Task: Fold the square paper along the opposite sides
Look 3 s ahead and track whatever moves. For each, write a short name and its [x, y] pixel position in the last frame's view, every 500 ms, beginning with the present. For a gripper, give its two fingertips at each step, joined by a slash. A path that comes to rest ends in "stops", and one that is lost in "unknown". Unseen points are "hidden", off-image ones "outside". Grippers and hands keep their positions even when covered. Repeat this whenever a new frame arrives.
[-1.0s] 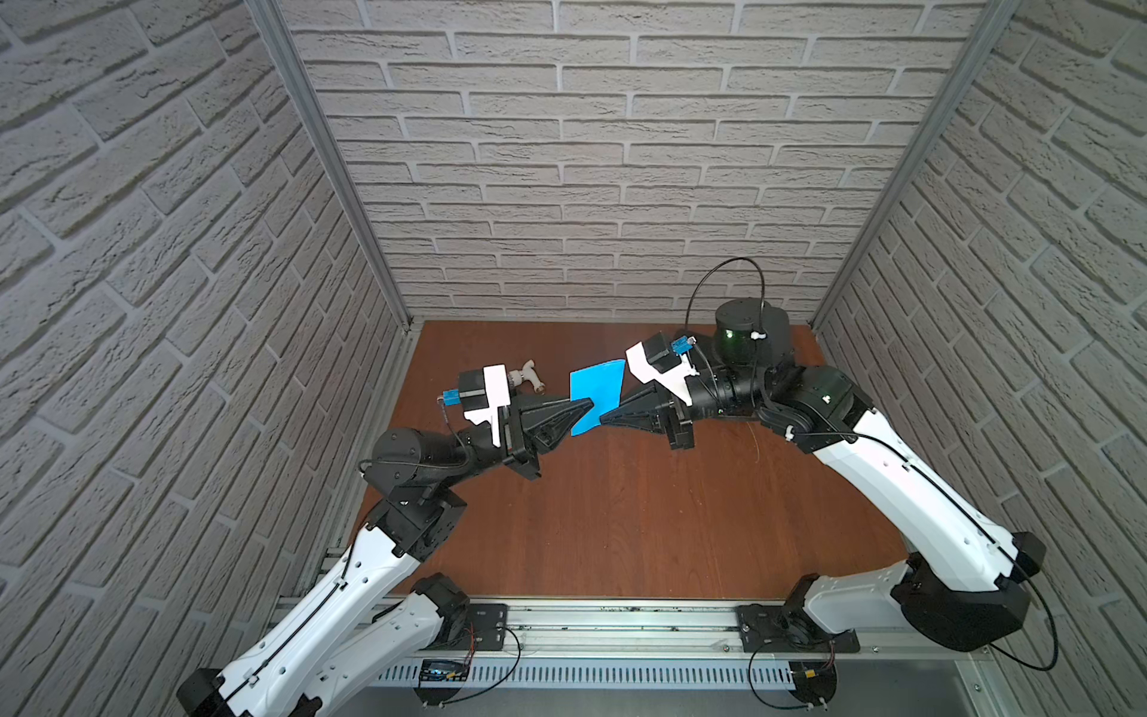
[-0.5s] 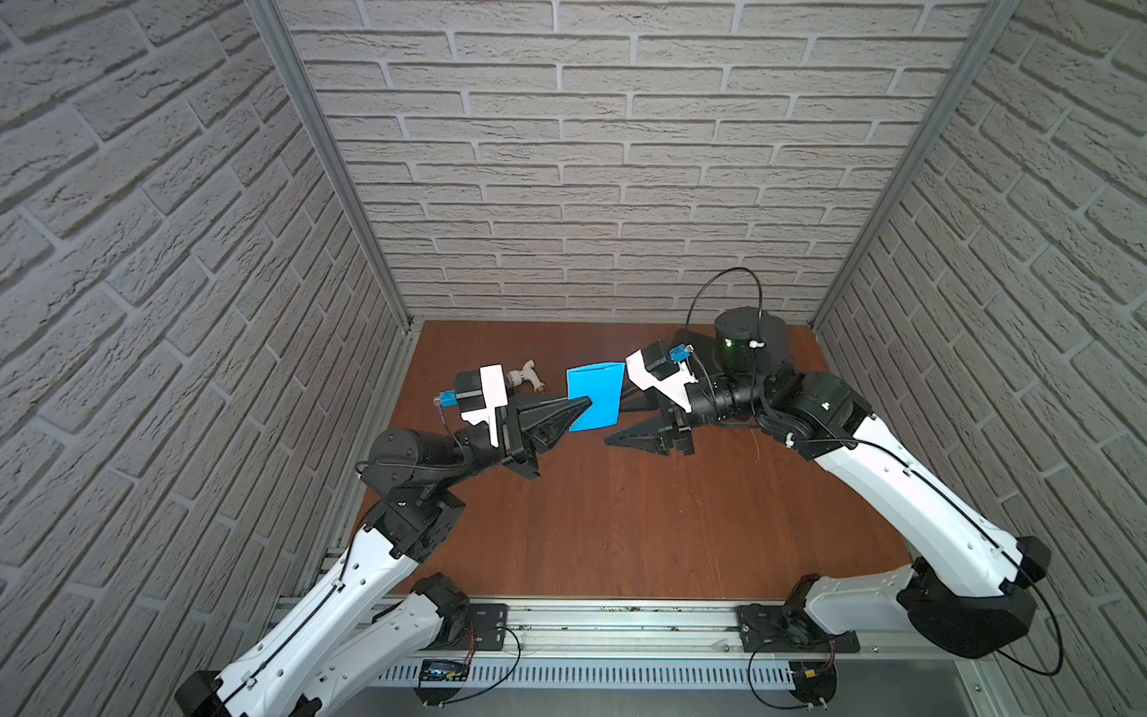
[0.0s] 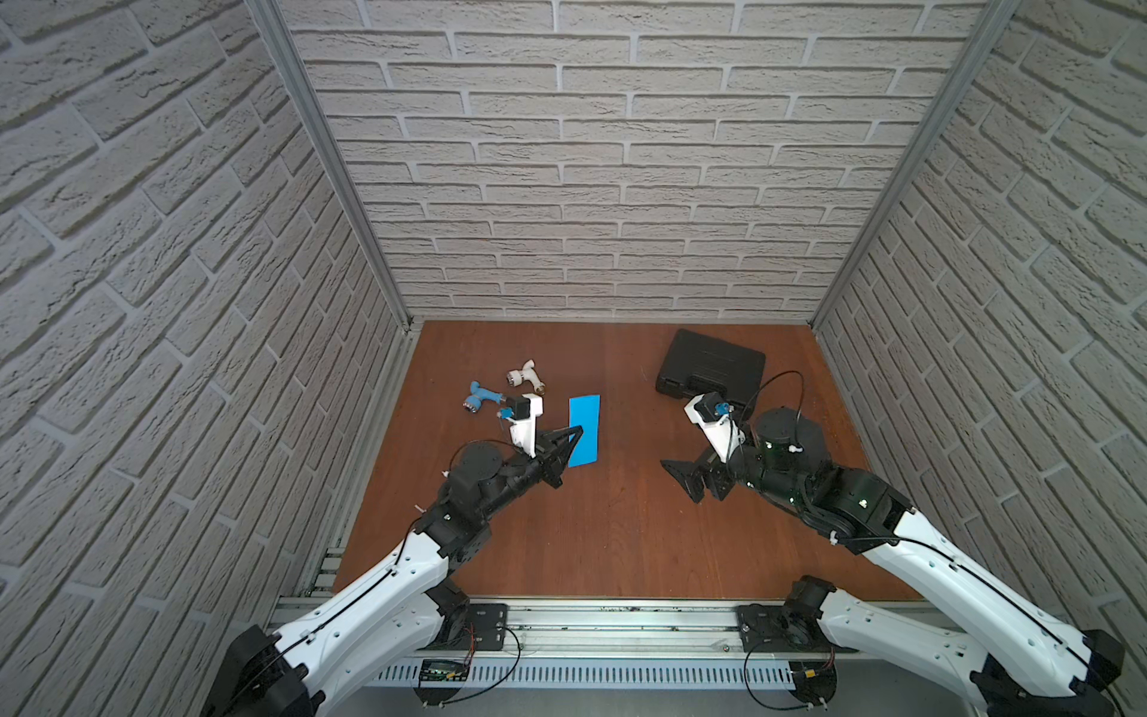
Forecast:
blue folded paper: [584, 430] [575, 489] [600, 482] stops
robot's left gripper: [579, 429]/[580, 429] [573, 488]/[574, 488] [593, 479]/[612, 469] [527, 462]/[570, 451] [432, 437]/[477, 428] [455, 417]/[496, 417] [456, 413]/[497, 413]
robot's right gripper: [663, 459]/[698, 425] [673, 448]/[712, 425] [675, 445]/[713, 425] [679, 440]/[718, 421] [723, 433]/[766, 428] [729, 410]/[770, 409] [727, 410]/[768, 409]

